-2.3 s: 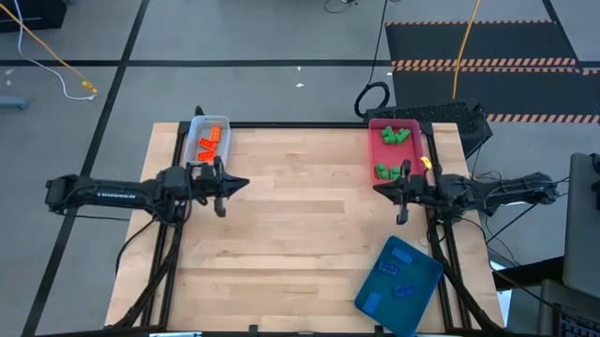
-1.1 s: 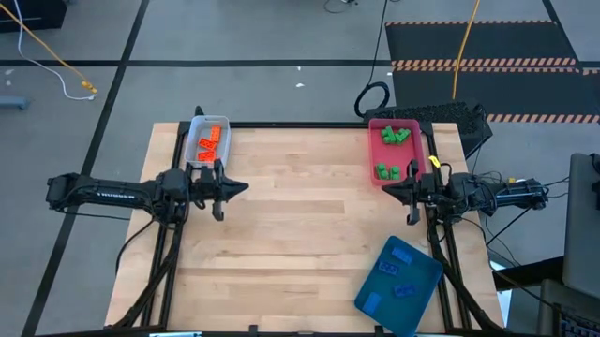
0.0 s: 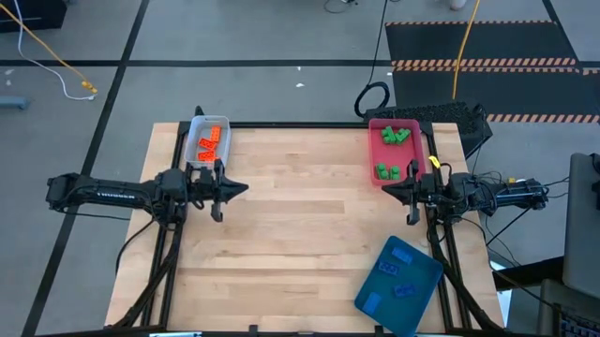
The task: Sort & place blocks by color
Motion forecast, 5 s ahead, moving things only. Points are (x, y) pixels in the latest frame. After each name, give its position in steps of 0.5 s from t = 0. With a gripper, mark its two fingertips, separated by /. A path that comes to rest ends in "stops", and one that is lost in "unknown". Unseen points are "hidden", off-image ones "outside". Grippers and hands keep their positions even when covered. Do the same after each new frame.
robot's left gripper: (249, 187)/(249, 188) (250, 190)/(250, 191) (242, 188)/(242, 188) (239, 188)/(239, 188) (238, 196)/(238, 196) stops

